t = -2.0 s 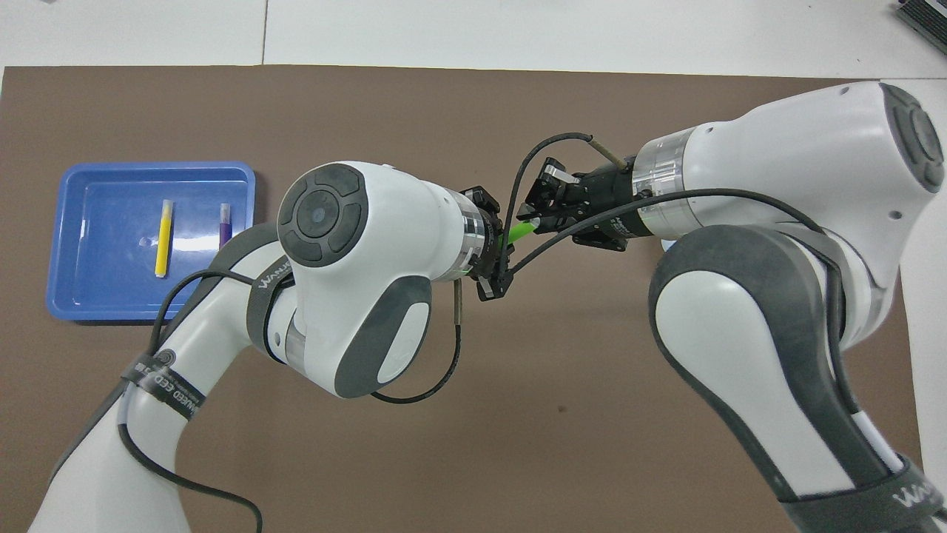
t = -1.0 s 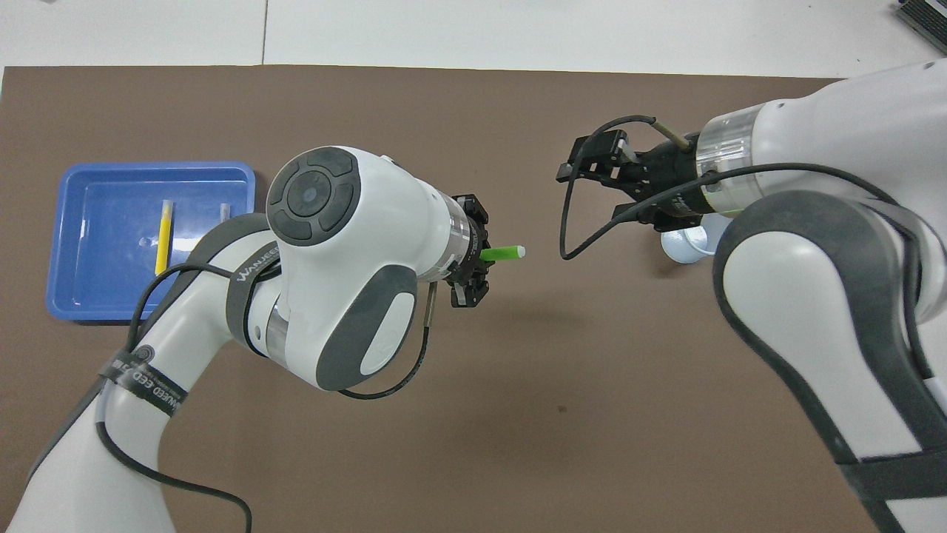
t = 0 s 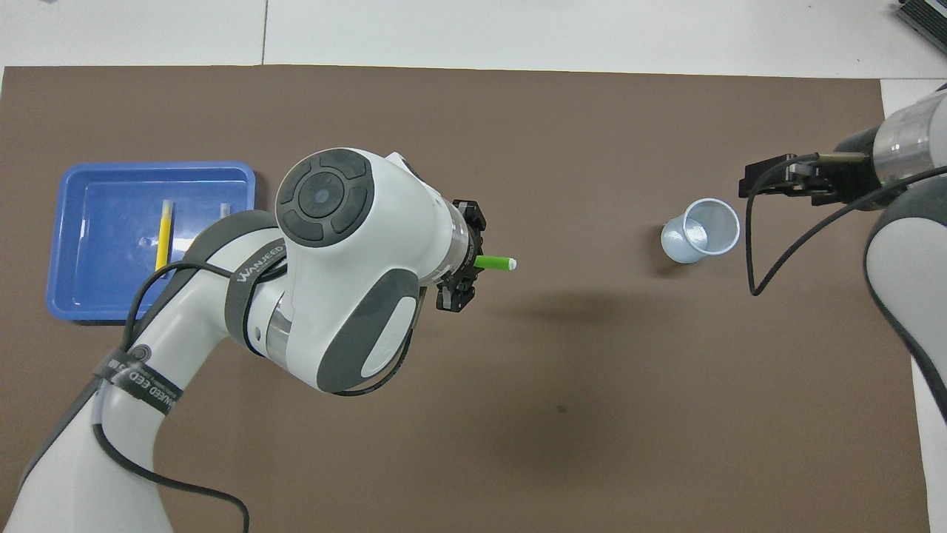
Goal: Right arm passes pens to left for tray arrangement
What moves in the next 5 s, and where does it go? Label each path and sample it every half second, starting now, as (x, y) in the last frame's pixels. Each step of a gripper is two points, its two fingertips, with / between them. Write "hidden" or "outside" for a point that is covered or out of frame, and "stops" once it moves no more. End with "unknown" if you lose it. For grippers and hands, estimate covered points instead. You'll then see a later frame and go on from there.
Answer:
green pen: (471, 261) (447, 260) (413, 252) (355, 239) (284, 224) (214, 209) (123, 206) (74, 207) (71, 211) (90, 218) (97, 226)
robot's left gripper: (476, 258)/(475, 264) (452, 258)/(450, 264) (404, 248)/(402, 254) (352, 237)/(349, 241) (297, 228)/(293, 233) (216, 214)/(211, 218) (141, 215)/(136, 217) (85, 216)/(79, 218) (68, 217)/(62, 218) (102, 222)/(97, 223) (103, 233)/(98, 233)
robot's right gripper: (835, 196)/(767, 188) (896, 209)/(820, 202) (884, 216)/(808, 212) (876, 217)/(800, 214) (863, 217)/(787, 216) stops

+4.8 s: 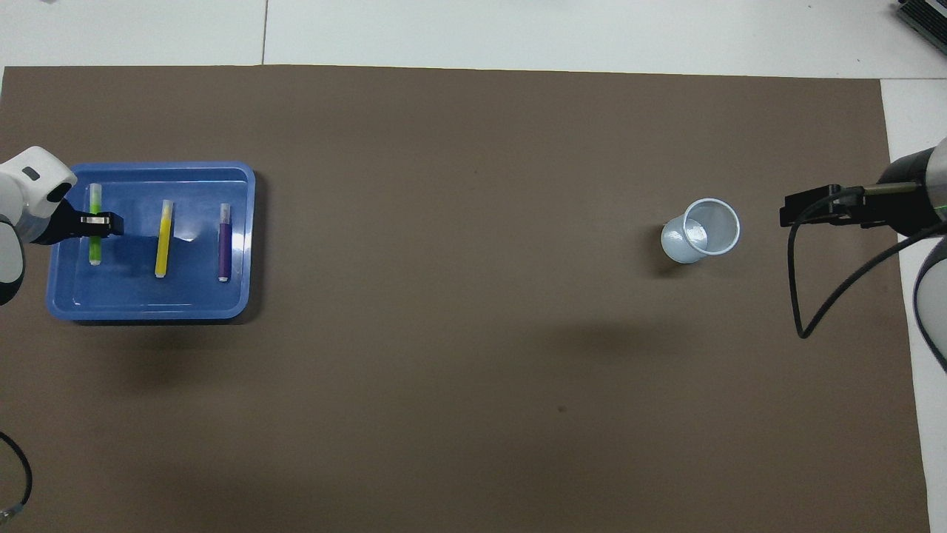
green pen: (95, 224) (101, 229) (108, 235) (111, 237) stops
robot's left gripper: (103, 229)/(99, 229) (112, 239)/(107, 240) (115, 240)/(109, 240) (123, 238)/(99, 240) (125, 236)/(101, 238) (117, 219)/(88, 220) (124, 214)/(64, 215) (139, 218)/(73, 221) (129, 237)/(48, 237) (140, 261)/(57, 263) (172, 254)/(91, 265)
robot's right gripper: (862, 219)/(786, 217) (860, 222)/(785, 220) (897, 221)/(820, 215) (895, 223)/(817, 219) (901, 225)/(823, 220) (907, 238)/(828, 232) (902, 243)/(823, 238) (900, 251)/(821, 246) stops

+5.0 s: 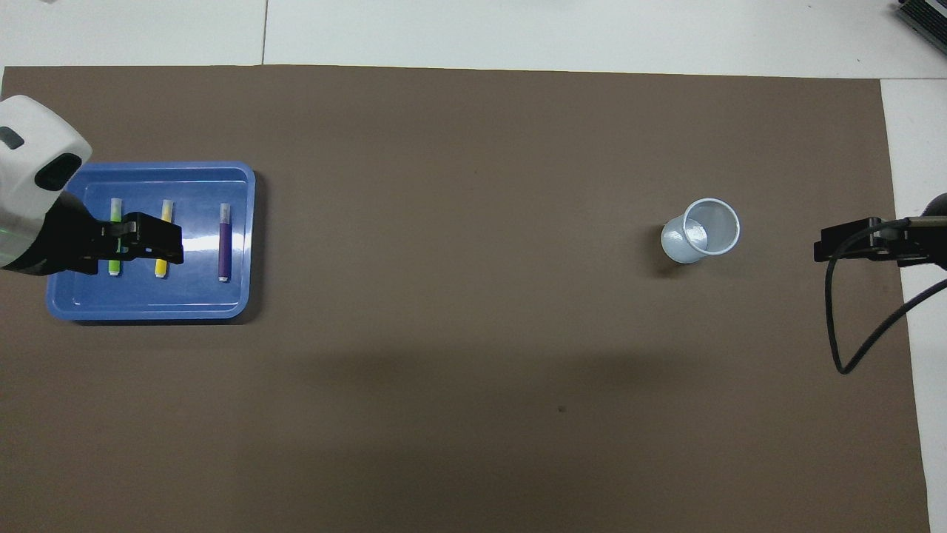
robot's left gripper: (172, 254)/(92, 265) (187, 243)/(108, 253) stops

